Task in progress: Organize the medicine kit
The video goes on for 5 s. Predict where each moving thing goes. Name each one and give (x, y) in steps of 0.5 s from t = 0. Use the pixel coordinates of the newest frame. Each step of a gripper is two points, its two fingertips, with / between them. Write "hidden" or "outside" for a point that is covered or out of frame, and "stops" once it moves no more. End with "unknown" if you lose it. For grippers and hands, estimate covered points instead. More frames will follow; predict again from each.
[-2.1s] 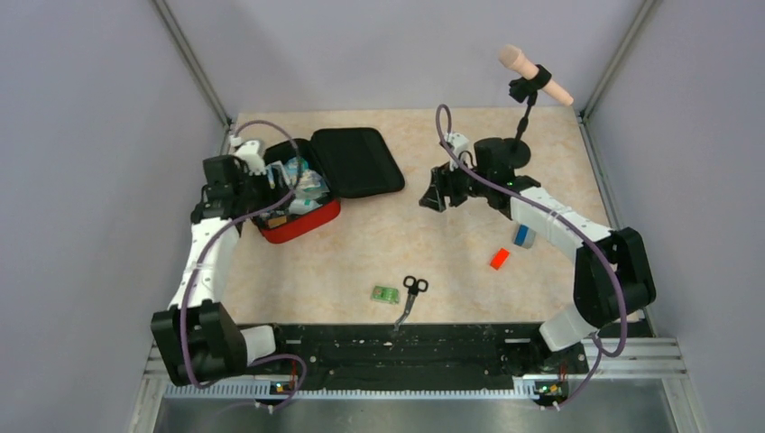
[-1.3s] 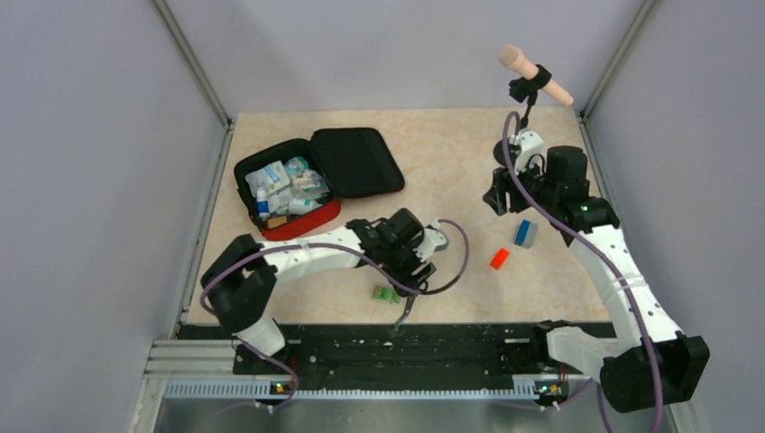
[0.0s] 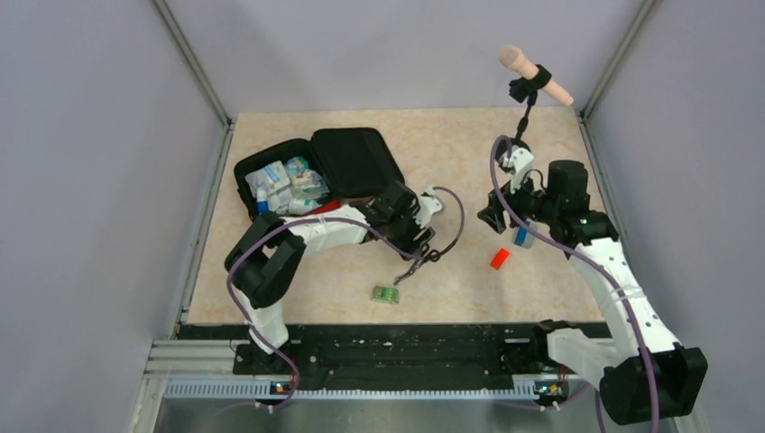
robot's left gripper: (408, 238)/(420, 255) (385, 241)/(396, 247) (373, 244)/(385, 243) (366, 240)/(378, 237) (363, 237)/(375, 232) (365, 243)/(376, 237) (375, 249)/(387, 246) (379, 242)/(390, 240) (399, 243)/(410, 242) (404, 244)/(412, 242) (383, 235)/(394, 234)
robot's right gripper: (480, 213)/(498, 197) (448, 244)/(450, 227) (427, 258)/(423, 243) (411, 271)/(405, 259) (403, 267)/(400, 261) (404, 265)/(402, 262) (400, 257)/(399, 254) stops

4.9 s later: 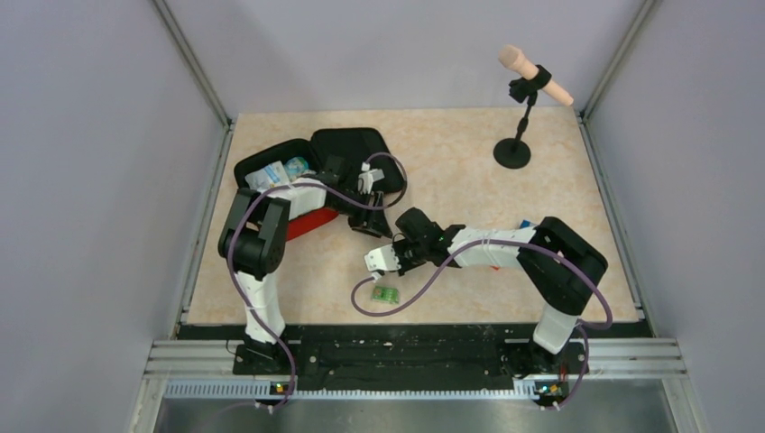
black-handled scissors: hidden hidden hidden hidden (380, 206) (306, 187) (288, 199) (294, 202) (295, 202) (293, 203) (291, 211)
robot's left gripper: (382, 236)/(393, 236) (407, 232)/(416, 232) (421, 247)/(423, 247) (423, 243)/(423, 243) (403, 184)/(403, 184) (325, 168)/(325, 168) (294, 177)/(294, 177) (299, 183)/(299, 183) (300, 182)/(300, 182) (297, 184)/(297, 184) (294, 189)/(294, 189)
robot's right gripper: (399, 258)/(398, 255) (398, 259)/(397, 256) (397, 260)/(396, 257) (403, 272)/(399, 256) (416, 215)/(421, 195) (402, 186)/(411, 178) (400, 182)/(416, 190) (385, 179)/(391, 199) (383, 169)/(384, 188) (379, 158)/(383, 178) (382, 153)/(392, 166)

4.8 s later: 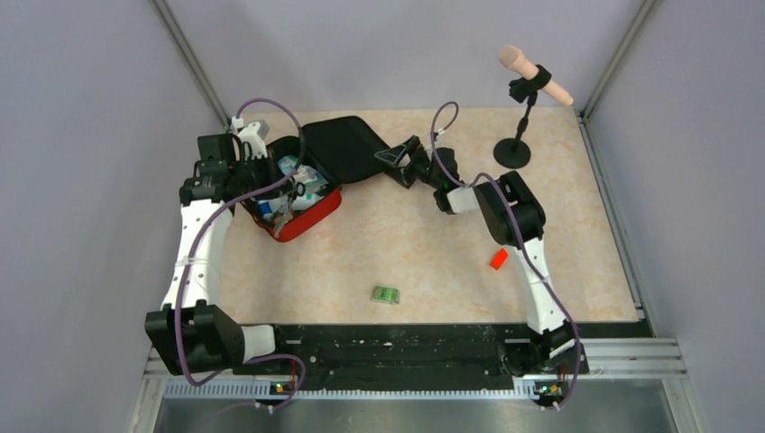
red and black medicine case: (316, 176) (317, 165) (318, 163) (328, 166) (338, 173) (337, 177) (328, 180) (326, 182) stops
black-handled scissors: (290, 208) (293, 215) (295, 220) (300, 208) (314, 180) (326, 153) (340, 134) (340, 142) (340, 147) (337, 147) hidden
robot's left gripper: (294, 187)/(294, 187) (297, 197)/(297, 197) (299, 199)/(299, 199) (302, 196)/(302, 196) (316, 163)/(316, 163) (327, 135)/(327, 135) (337, 117)/(337, 117) (339, 131)/(339, 131) (337, 132)/(337, 132) (328, 125)/(328, 125) (332, 136)/(332, 136)
robot's right gripper: (377, 154)/(386, 170) (376, 129)/(383, 139) (378, 136)/(379, 137) (385, 148)/(386, 149) (401, 159)/(405, 157) (385, 155)/(396, 152) (361, 165)/(378, 158) (351, 168)/(367, 158) (349, 167)/(364, 158) (348, 166)/(363, 157) (333, 180)/(349, 167)

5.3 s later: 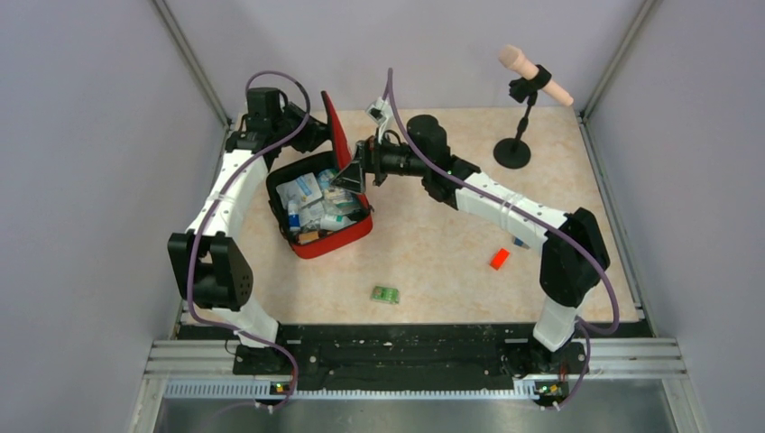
robot's left gripper: (331, 134)/(333, 129) (333, 130)/(339, 120) (300, 119)/(326, 101) (316, 135)/(344, 137) (335, 143)/(353, 141) (339, 142)/(357, 137) (316, 139)/(342, 143) (313, 153)/(332, 152) (312, 163)/(331, 164) (334, 151)/(348, 147) (340, 154)/(340, 154)
robot's right gripper: (329, 183)/(346, 169) (330, 183)/(347, 169) (349, 167)/(365, 155) (345, 171)/(358, 160) (348, 176)/(359, 163) (341, 165)/(350, 158) (342, 163)/(351, 156) (343, 161)/(349, 156) (343, 162)/(359, 149) (339, 163)/(357, 148) (325, 158)/(352, 146)

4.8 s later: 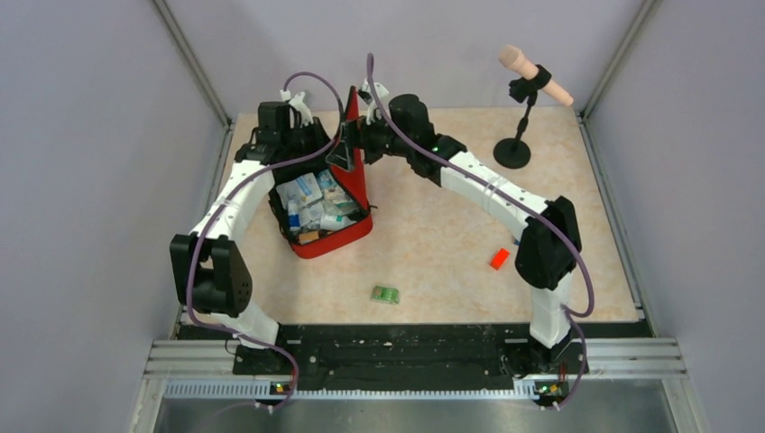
robot's left gripper: (342, 154)/(343, 154) (343, 157)/(343, 157) (345, 157)/(345, 157) (342, 155)/(342, 155) (341, 156)/(341, 156) (326, 160)/(335, 155) (318, 180)/(333, 193) (352, 263)/(347, 288) (378, 279)/(369, 300) (400, 281)/(393, 300) (395, 285)/(392, 303)
robot's right gripper: (328, 159)/(353, 145) (324, 164)/(350, 151) (327, 174)/(351, 159) (329, 164)/(361, 151) (357, 155)/(373, 148) (365, 151)/(367, 150) (367, 150)/(369, 149) (363, 153)/(366, 151) stops

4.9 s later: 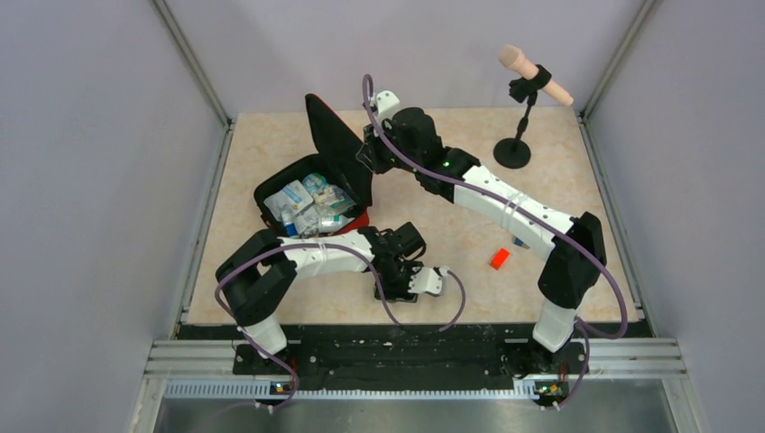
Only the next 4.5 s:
small green packet: hidden (385, 294) (385, 293) (381, 285) hidden hidden (319, 133) (326, 134) stops
robot's left gripper: (396, 285)/(393, 302) (391, 283)/(391, 301) (391, 288)/(392, 298) (387, 281)/(387, 291) (340, 222)/(344, 232) (319, 158)/(328, 165) (315, 110)/(325, 113) (318, 121)/(325, 122) (323, 126)/(331, 128) (315, 124)/(333, 129)

